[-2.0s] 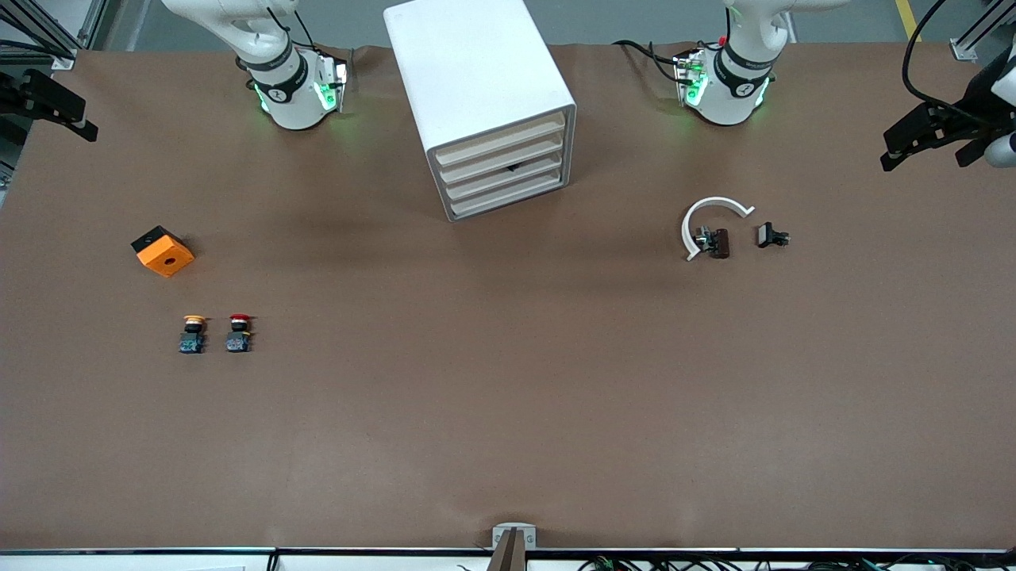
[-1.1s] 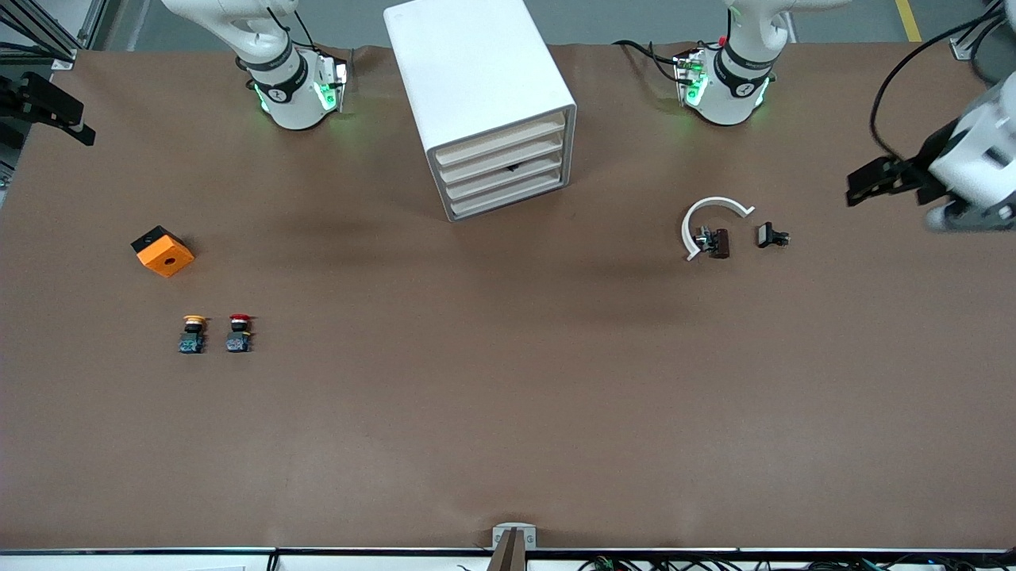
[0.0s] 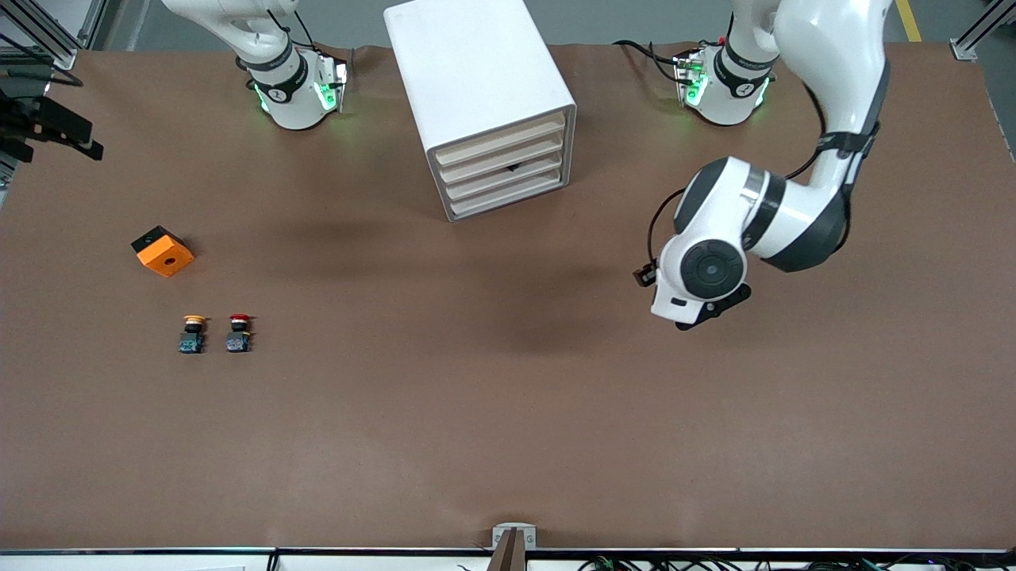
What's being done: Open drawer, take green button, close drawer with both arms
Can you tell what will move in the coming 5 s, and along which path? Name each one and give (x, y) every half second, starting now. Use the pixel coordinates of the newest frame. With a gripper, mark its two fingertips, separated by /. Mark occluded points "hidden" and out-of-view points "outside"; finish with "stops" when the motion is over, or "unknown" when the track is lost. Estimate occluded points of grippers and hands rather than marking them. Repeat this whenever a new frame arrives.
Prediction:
white drawer: (498, 162) (498, 162) (498, 162) (498, 162) (498, 162) (498, 162) (500, 166) (516, 202) stops
robot's left gripper: (649, 268)/(691, 243) (602, 264)/(621, 225) (562, 245)/(561, 205) (542, 230)/(535, 195) (527, 210)/(521, 187) (519, 186)/(515, 174) (520, 186)/(518, 182) (545, 234)/(544, 230) (568, 274)/(558, 245) (634, 315)/(633, 268) (695, 310)/(711, 259)
robot's right gripper: (37, 158)/(101, 156) (65, 207)/(125, 206) (57, 219)/(115, 221) (56, 219)/(115, 221) (58, 218)/(116, 220) (68, 214)/(124, 223) (104, 211)/(159, 227) (168, 209)/(216, 231) (282, 220)/(326, 247) (431, 204)/(472, 230) (482, 202)/(520, 227)

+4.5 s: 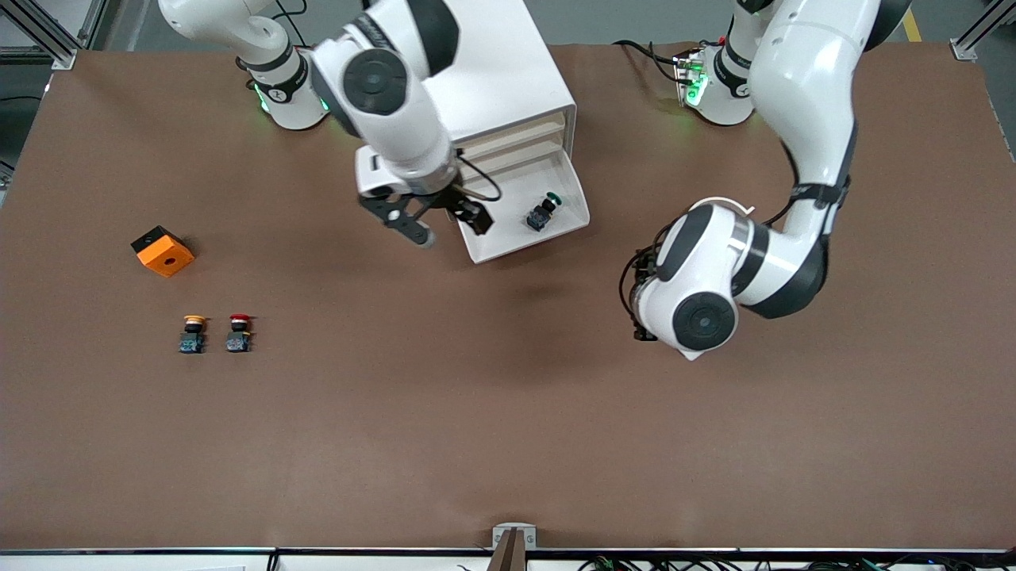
green button: (543, 211) (543, 211) (543, 211) (543, 211) (543, 211) (543, 211) (543, 211) (547, 213) (538, 224) (475, 243) (405, 265)
robot's left gripper: (637, 315)/(638, 267) (700, 309)/(718, 257) (724, 287)/(768, 252) (686, 290)/(733, 274) (655, 288)/(702, 286) (629, 271)/(673, 271) (614, 268)/(657, 263) (613, 268)/(656, 263) (595, 269)/(635, 260) (564, 258)/(603, 247) (535, 235)/(572, 222)
robot's right gripper: (439, 203)/(479, 229) (485, 202)/(522, 227) (505, 199)/(542, 220) (509, 202)/(546, 223) (515, 210)/(550, 233) (519, 207)/(553, 230) (523, 207)/(553, 227) (534, 214)/(548, 224) (522, 226)/(537, 237) (460, 243)/(480, 252) (377, 273)/(396, 277)

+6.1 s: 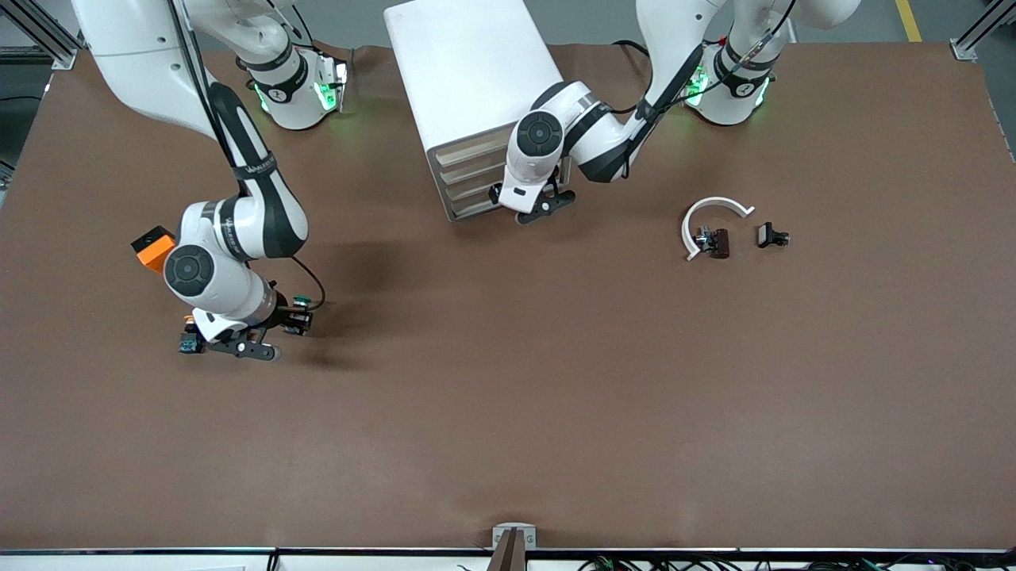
robot's left gripper: (503, 198)/(537, 182) (549, 280)/(582, 254) (673, 344)/(707, 311) (788, 349)/(823, 312) (892, 297)/(943, 271) (934, 222)/(1002, 206) (920, 197)/(986, 183) (886, 191)/(954, 181) (879, 192)/(947, 183) (866, 191)/(934, 184) (861, 189)/(930, 185)
robot's right gripper: (286, 323)/(303, 326) (278, 336)/(295, 340) (273, 337)/(296, 342) (256, 321)/(297, 328) (194, 287)/(240, 291) (119, 243)/(172, 247) (69, 209)/(126, 212) (44, 201)/(104, 206) (15, 193)/(78, 199) outside/(52, 165) (13, 163)/(77, 168)

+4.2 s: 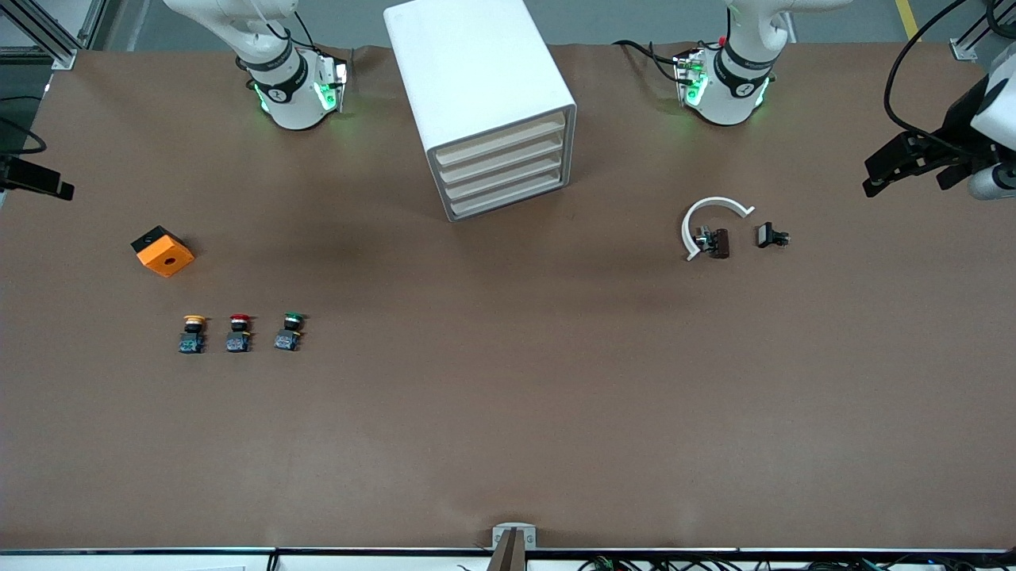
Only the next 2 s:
robot's right gripper: (6, 185)/(70, 193) outside/(57, 159) (24, 162)/(87, 166) (39, 154)/(100, 158) (40, 155)/(102, 160)

